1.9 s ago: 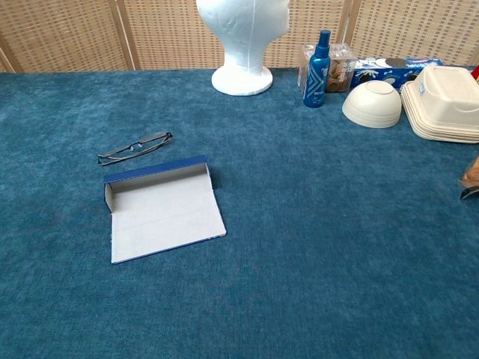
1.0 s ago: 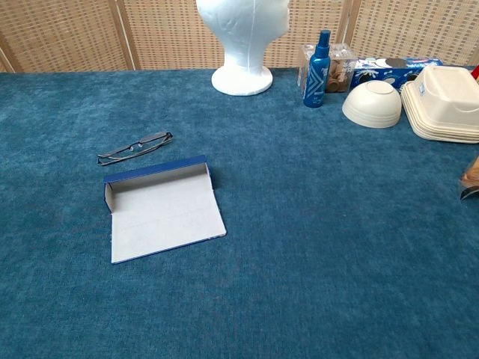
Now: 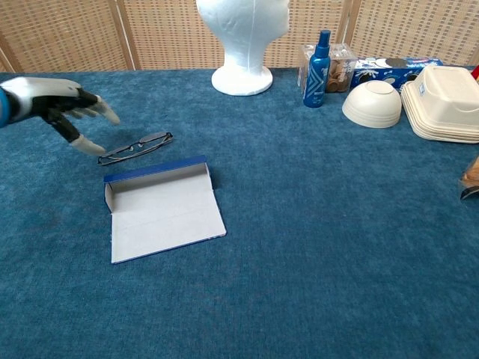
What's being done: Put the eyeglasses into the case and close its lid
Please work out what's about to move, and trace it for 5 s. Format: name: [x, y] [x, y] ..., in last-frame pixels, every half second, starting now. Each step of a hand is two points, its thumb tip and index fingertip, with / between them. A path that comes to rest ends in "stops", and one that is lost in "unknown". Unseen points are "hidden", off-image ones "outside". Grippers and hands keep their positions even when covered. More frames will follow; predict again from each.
dark-framed eyeglasses: [135, 148] [138, 150] [139, 150] [139, 151] [133, 153] [118, 152] [103, 141] [123, 145] [140, 162] [150, 182] [156, 189]
five-fingered robot hand: [103, 153]/[118, 122] [120, 161]/[132, 136] [130, 163]/[141, 145] [129, 159]/[138, 150] [128, 157]/[135, 156] [117, 153]/[121, 154] [102, 143]/[106, 144] [118, 145]/[124, 146] [135, 160]/[142, 162] [146, 179]/[152, 182] [153, 187]/[159, 188]

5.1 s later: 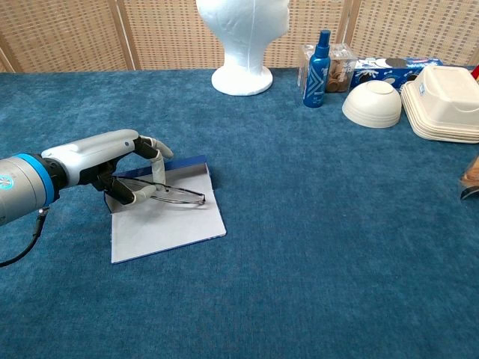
dark-framed eyeglasses: [157, 190] [156, 194] [163, 200] [163, 200] [163, 200] [165, 198] [169, 192] [169, 192] [157, 188] [144, 184] [140, 184]
blue folding glasses case: [162, 208] [162, 208] [162, 208] [162, 208] [162, 208] [162, 208] [162, 208] [162, 207] [158, 205] [148, 203] [144, 203]
five-fingered robot hand: [154, 188]/[160, 188] [147, 200]/[156, 191] [152, 204]/[165, 190] [145, 199]/[166, 166] [147, 199]/[171, 134] [151, 200]/[176, 140] [156, 194]/[179, 136] [163, 194]/[187, 138] [156, 188]/[176, 133] [146, 183]/[163, 130] [149, 188]/[168, 138]

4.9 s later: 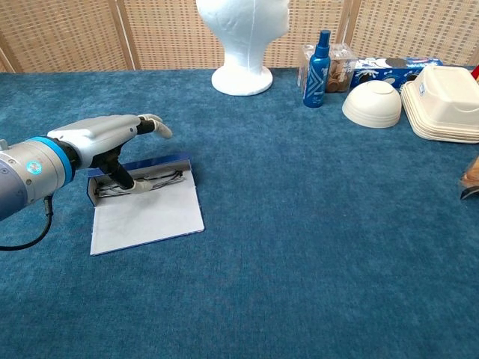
dark-framed eyeglasses: [140, 184] [140, 184] [150, 194] [155, 201] [159, 212] [159, 212] [160, 212] [167, 207] [170, 210] [168, 220] [158, 233]
blue folding glasses case: [144, 203] [144, 203] [156, 213] [164, 222] [171, 233] [172, 232] [173, 232] [178, 228] [178, 233] [168, 248] [153, 266]
five-fingered robot hand: [151, 185]/[170, 136] [141, 196]/[162, 144] [150, 212]/[176, 158] [148, 226]/[179, 170] [148, 247]/[185, 183] [148, 239]/[185, 179] [162, 220]/[189, 156] [186, 221]/[209, 164] [205, 233]/[235, 175] [195, 255]/[235, 194] [179, 278]/[227, 212]

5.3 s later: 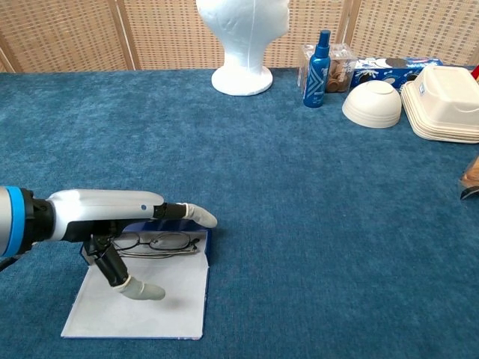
dark-framed eyeglasses: [147, 244] [137, 258] [132, 268] [130, 280] [124, 290] [120, 294] stops
blue folding glasses case: [140, 280] [131, 296] [125, 307] [124, 314] [120, 319] [117, 320] stops
five-fingered robot hand: [164, 294]/[216, 224] [157, 308]/[208, 232] [151, 322]/[204, 240] [150, 337]/[206, 250] [142, 350]/[200, 259] [136, 337]/[190, 247] [125, 298]/[172, 210] [67, 297]/[109, 231] [18, 331]/[49, 287] [0, 358]/[20, 330] [4, 358]/[35, 347]

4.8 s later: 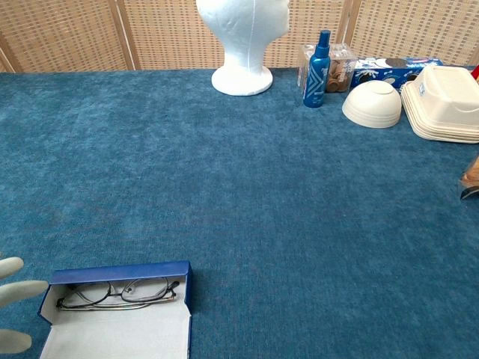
dark-framed eyeglasses: [118, 295] [118, 295] [118, 295] [118, 295] [118, 295] [118, 295] [119, 294] [122, 291] [129, 285] [136, 277] [142, 272]
blue folding glasses case: [116, 321] [116, 321] [116, 321] [116, 321] [116, 321] [116, 321] [117, 320] [121, 317] [128, 313] [135, 307] [140, 295]
five-fingered robot hand: [0, 358]/[30, 343] [9, 358]/[42, 354] [20, 358]/[56, 356] [28, 358]/[66, 358] [28, 358]/[67, 346] [41, 358]/[84, 357] [52, 358]/[95, 349] [49, 358]/[91, 353] [48, 358]/[92, 334] [52, 358]/[99, 319] [52, 341]/[97, 292]

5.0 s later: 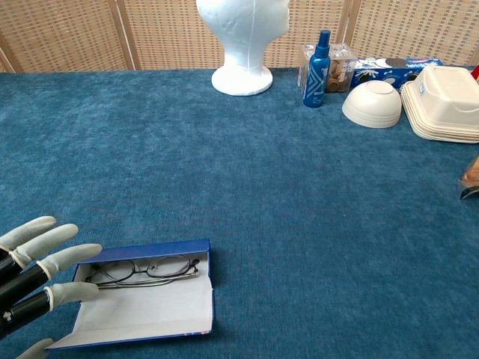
dark-framed eyeglasses: [142, 272] [142, 272] [142, 272] [142, 272] [142, 272] [142, 272] [141, 284] [132, 300] stops
blue folding glasses case: [140, 295] [142, 307] [142, 307] [142, 307] [142, 307] [142, 307] [136, 316] [127, 324] stops
five-fingered robot hand: [52, 341]/[97, 292] [66, 332]/[106, 280] [44, 303]/[81, 235] [42, 276]/[78, 197] [81, 266]/[115, 188] [154, 277]/[190, 212] [165, 332]/[214, 266] [145, 339]/[198, 268] [93, 310]/[138, 253] [26, 358]/[66, 312] [41, 358]/[82, 327]

